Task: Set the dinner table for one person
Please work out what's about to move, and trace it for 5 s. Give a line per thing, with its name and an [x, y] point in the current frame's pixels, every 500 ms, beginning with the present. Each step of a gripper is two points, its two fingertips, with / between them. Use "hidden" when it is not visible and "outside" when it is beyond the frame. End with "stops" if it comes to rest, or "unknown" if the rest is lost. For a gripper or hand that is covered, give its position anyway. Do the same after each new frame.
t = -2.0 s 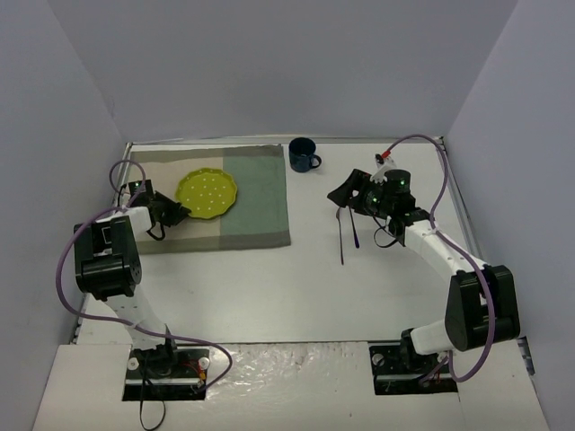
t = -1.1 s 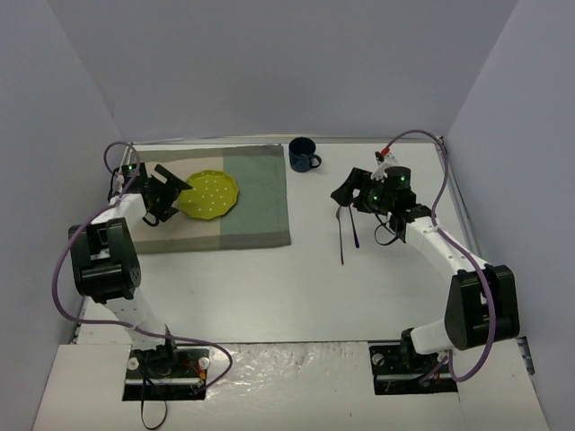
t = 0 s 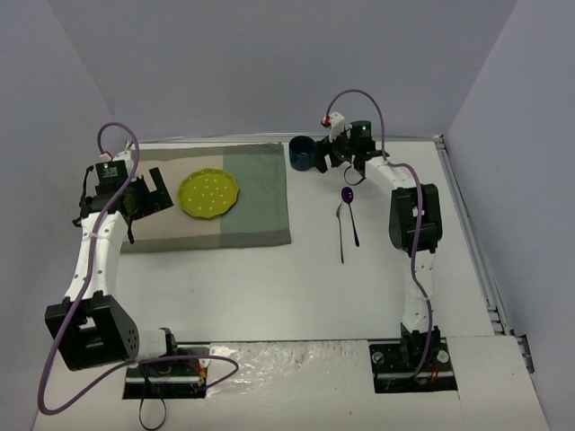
dark blue mug: [304, 154] [304, 154] [306, 152] [292, 148] [273, 146] [263, 151] [266, 149] [271, 146] stops
robot's left gripper: [138, 215]/[170, 203] [138, 216]/[170, 204] [141, 216]/[173, 204] [143, 217]/[174, 204] [143, 217]/[174, 204] [143, 217]/[174, 203] [143, 217]/[174, 203] [144, 217]/[174, 203] [144, 217]/[175, 204] [144, 219]/[174, 205] [154, 220]/[187, 210]
robot's right gripper: [310, 164]/[326, 152] [309, 165]/[320, 156] [314, 160]/[317, 157] [303, 155]/[306, 153] [271, 155]/[274, 152] [269, 159]/[272, 157] [273, 157]/[276, 155] [278, 155]/[281, 153] [275, 165]/[294, 152] [319, 153]/[346, 148] [350, 207]/[370, 208]

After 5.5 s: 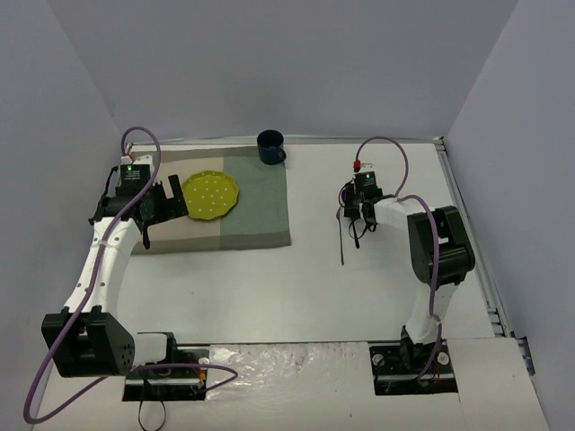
purple spoon: [350, 215] [352, 213] [336, 195] [270, 189] [267, 203] [271, 202] stops
robot's right gripper: [349, 211]/[360, 211] [353, 210]/[355, 210] [321, 171]/[323, 171] [265, 185]/[267, 185] [267, 199]/[269, 199] [273, 198]/[275, 198] [274, 197]/[276, 197] [268, 198]/[279, 197] [297, 190]/[311, 190] [338, 212]/[347, 212] [334, 213]/[338, 213]

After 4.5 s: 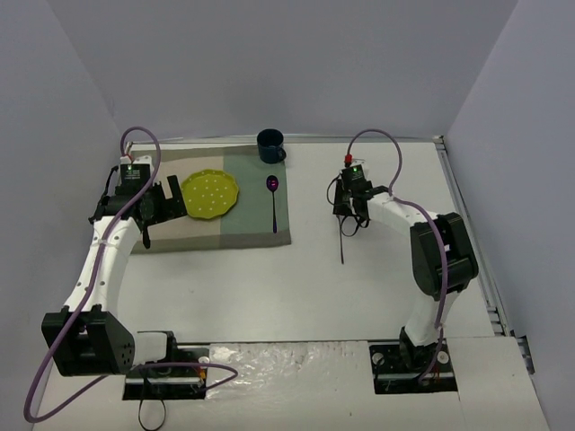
purple fork: [340, 233] [340, 232] [340, 231] [335, 232] [335, 232] [335, 232] [335, 232] [335, 232] [335, 232] [335, 231] [280, 203]
robot's left gripper: [147, 221]/[181, 212] [147, 221]/[181, 212] [147, 222]/[182, 212] [147, 222]/[182, 213] [148, 223]/[182, 213] [169, 219]/[204, 214] [271, 206]/[304, 211] [317, 218]/[341, 223] [328, 227]/[341, 230] [335, 228]/[337, 229] [282, 194]/[284, 194]
robot's right gripper: [337, 211]/[346, 212] [335, 213]/[337, 213] [335, 214]/[336, 214] [326, 215]/[333, 213] [326, 218]/[340, 218] [335, 222]/[351, 223] [368, 184]/[404, 195] [402, 197]/[437, 212] [400, 203]/[435, 217] [399, 204]/[434, 218] [389, 207]/[425, 217]

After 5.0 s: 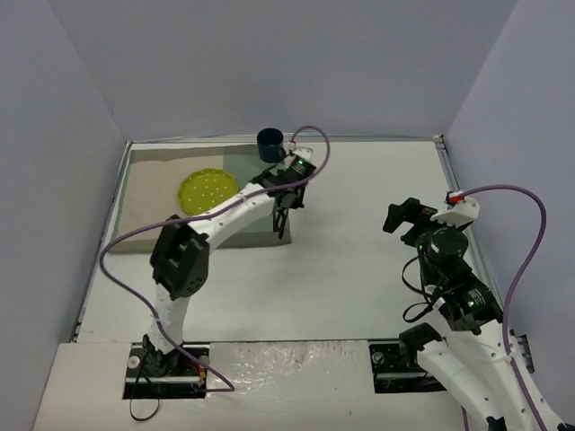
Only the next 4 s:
purple fork: [288, 204] [158, 189] [147, 208] stops
robot's left gripper: [289, 200]/[291, 201] [153, 186]/[155, 186] [148, 206]/[149, 206] [146, 207]/[148, 207] [140, 208]/[151, 207] [106, 168]/[136, 163] [87, 179]/[135, 172] [72, 239]/[122, 225] [77, 243]/[125, 228]
robot's right gripper: [390, 206]/[426, 217] [371, 209]/[406, 215] [360, 214]/[395, 218] [355, 215]/[389, 218] [354, 214]/[388, 217] [361, 207]/[396, 210] [396, 193]/[437, 197] [407, 198]/[450, 202] [410, 198]/[454, 203]

